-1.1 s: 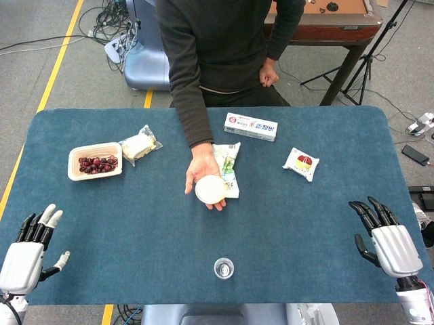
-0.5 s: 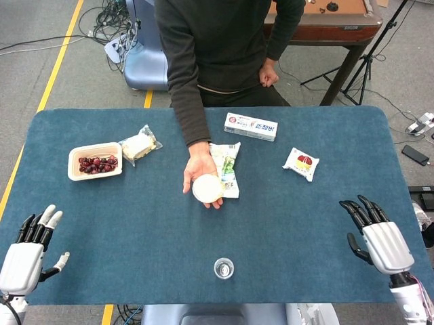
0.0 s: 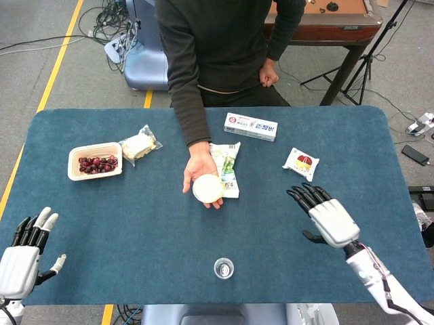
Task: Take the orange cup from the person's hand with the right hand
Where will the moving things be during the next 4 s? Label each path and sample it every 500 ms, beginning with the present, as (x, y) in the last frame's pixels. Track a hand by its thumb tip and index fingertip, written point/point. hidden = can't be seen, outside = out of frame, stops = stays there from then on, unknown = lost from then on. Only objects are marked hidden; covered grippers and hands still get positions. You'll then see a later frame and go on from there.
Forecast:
orange cup with lid: (208, 188) (208, 188) (208, 189) (207, 188) (218, 187) (237, 187) (257, 195) (264, 198) (271, 201)
right robot hand: (303, 232)/(287, 191) (252, 220)/(229, 182) (222, 212)/(196, 177) (209, 205)/(190, 178) (218, 203)/(202, 179) (239, 202)/(220, 177) (256, 210)/(241, 186) (263, 213)/(249, 190) (269, 214)/(254, 183)

